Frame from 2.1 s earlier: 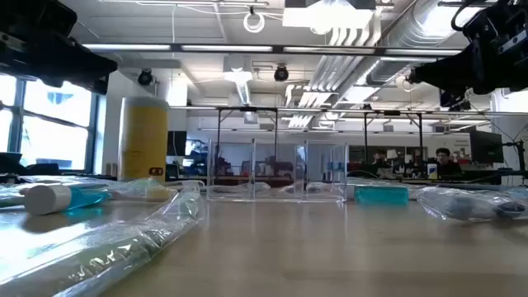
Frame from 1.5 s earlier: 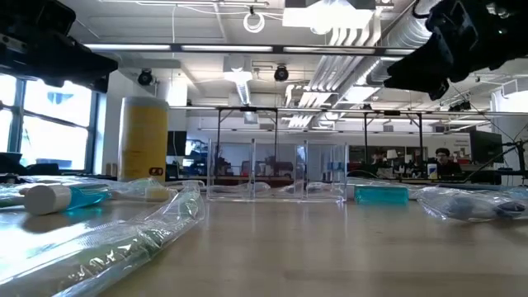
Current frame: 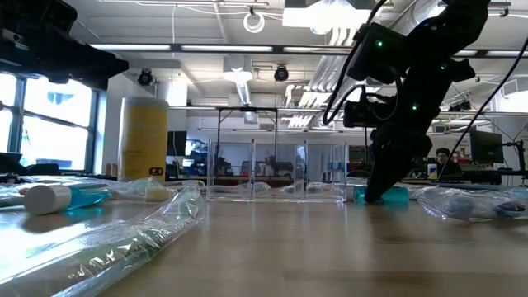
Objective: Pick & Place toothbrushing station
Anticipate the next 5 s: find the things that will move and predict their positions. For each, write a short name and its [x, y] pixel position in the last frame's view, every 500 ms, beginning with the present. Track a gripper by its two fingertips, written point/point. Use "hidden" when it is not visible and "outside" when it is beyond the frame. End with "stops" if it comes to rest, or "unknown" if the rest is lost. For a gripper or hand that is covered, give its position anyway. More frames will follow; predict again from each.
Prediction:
small blue mouthwash bottle: [375, 194] [384, 191] [375, 107] [351, 72] stops
robot's left gripper: [127, 66]/[115, 61] [131, 59]/[119, 52] [143, 26]/[134, 14] [234, 42]/[230, 36] [311, 63]/[308, 64] [316, 56]/[313, 60] [317, 59]/[312, 66] [320, 48]/[317, 54] [326, 57]/[323, 64] [329, 46]/[327, 53] [327, 52]/[324, 59]
robot's right gripper: [378, 214]/[377, 209] [389, 202]/[387, 198] [370, 103]/[368, 104] [338, 70]/[334, 73] [340, 78]/[335, 81] stops

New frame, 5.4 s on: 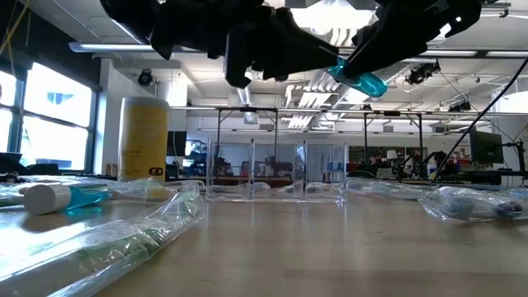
small blue mouthwash bottle: [351, 73] [351, 74] [352, 75] [345, 86] [321, 98] [285, 87] [257, 83] [260, 110] [263, 133] [258, 155] [263, 164]
clear three-compartment holder: [276, 171] [276, 171] [276, 171] [276, 171] [276, 171] [276, 171] [276, 171] [276, 171] [273, 171] [266, 171] [264, 171]
robot's left gripper: [336, 53]/[334, 60] [335, 60]/[333, 67] [332, 67]/[331, 71] [329, 72]/[329, 76] [298, 88]/[297, 92] [259, 57]/[255, 55] [256, 67]/[252, 63] [262, 97]/[258, 93] [265, 112]/[260, 109] [259, 145]/[255, 142] [263, 149]/[259, 148]
robot's right gripper: [343, 75]/[336, 79] [343, 75]/[337, 79] [343, 76]/[337, 80] [336, 77]/[332, 82] [368, 97]/[364, 102] [371, 100]/[367, 104] [367, 97]/[365, 102] [365, 95]/[363, 101] [371, 103]/[367, 108] stops

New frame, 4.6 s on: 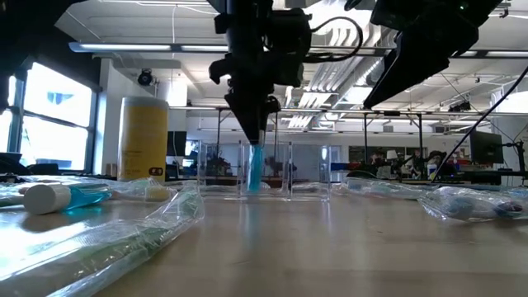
small blue mouthwash bottle: [257, 161] [265, 164] stops
wrapped blue and white toothbrush: [145, 184] [145, 184] [145, 184] [145, 184] [145, 184] [145, 184] [145, 184] [145, 184] [145, 184] [145, 169] [144, 151]
robot's left gripper: [257, 147]/[253, 145] [264, 149]/[261, 147] [269, 149]/[265, 147] [271, 149]/[266, 146] [270, 143]/[263, 142] [238, 83]/[232, 75] [194, 93]/[192, 85] [156, 156]/[152, 153] [151, 184]/[147, 183] [139, 197]/[137, 199] [139, 196]/[139, 196]
robot's right gripper: [370, 102]/[366, 107] [370, 102]/[366, 107] [370, 101]/[366, 107] [370, 101]/[366, 107] [370, 101]/[366, 107] [370, 101]/[366, 107] [382, 127]/[378, 129] [382, 128]/[378, 131] [378, 120]/[373, 127] [374, 116]/[370, 124] [374, 116]/[370, 124]

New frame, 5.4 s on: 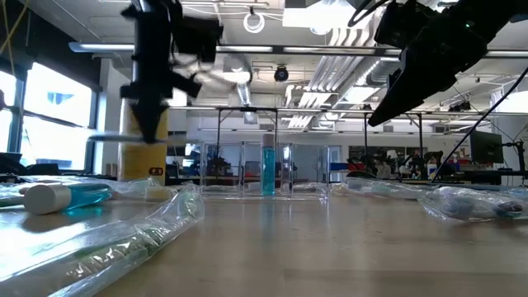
wrapped blue and white toothbrush: [144, 139] [216, 26] [275, 13] [294, 17] [303, 15] [305, 18] [313, 27] [309, 60] [306, 92] [298, 118] [293, 129]
robot's left gripper: [151, 141]/[151, 141] outside outside outside outside outside [312, 3]/outside [278, 6]/outside [275, 10]/outside stops
robot's right gripper: [375, 117]/[370, 124] [341, 62]/[334, 79] outside outside outside outside outside [319, 4]/[319, 5] [292, 67]/[293, 67] [278, 98]/[278, 99] [274, 109]/[274, 109]

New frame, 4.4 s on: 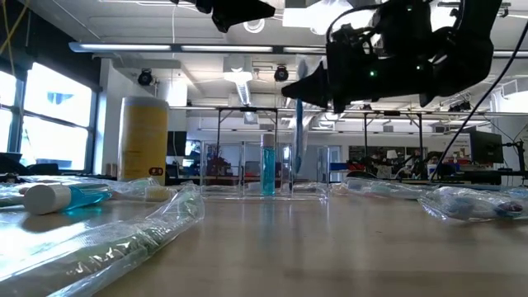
wrapped blue and white toothbrush: [299, 116] [293, 126] [295, 137] [312, 137] [323, 136] stops
wrapped blue and white toothbrush: [391, 187] [391, 187] [391, 187] [391, 187] [391, 187] [391, 187] [391, 187] [393, 183] [398, 173] [365, 71] [324, 17]
robot's left gripper: [275, 11]/outside [274, 13]/outside [273, 13]/outside [272, 17]/outside [271, 19]/[267, 1] [270, 20]/[267, 2] [267, 28]/[263, 9] [267, 31]/[264, 12] [271, 49]/[268, 31] [278, 36]/[277, 20] [300, 13]/outside
robot's right gripper: [282, 93]/[282, 93] [276, 104]/[276, 104] [272, 117]/[273, 119] [287, 100]/[290, 106] [348, 82]/[349, 87] [393, 123]/[396, 121] [409, 174]/[409, 168] [407, 204]/[404, 197] [412, 178]/[412, 177] [360, 78]/[360, 78] [315, 10]/[315, 12]

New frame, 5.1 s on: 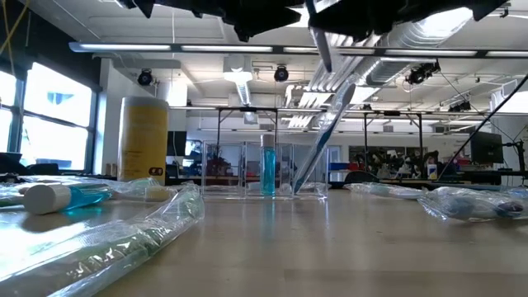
wrapped blue and white toothbrush: [314, 20] [311, 28] [302, 33] [265, 36] [230, 57] [222, 93] [219, 122] [219, 134] [228, 138] [235, 143] [235, 143]
robot's left gripper: [301, 14]/outside [304, 3]/outside [303, 3]/[303, 1] outside [238, 36]/[238, 36] [228, 80]/[229, 80] [227, 111]/[228, 110] [226, 115]/[230, 109] [233, 95]/[237, 87] [232, 93]/[236, 86] [217, 108]/[217, 104]
robot's right gripper: [308, 25]/[307, 26] [300, 38]/[300, 39] [305, 44]/[303, 48] [315, 43]/[320, 44] [318, 44]/[322, 45] [318, 43]/[322, 45] [321, 39]/[320, 48] [344, 4]/[340, 23] [457, 43]/[467, 82] outside outside

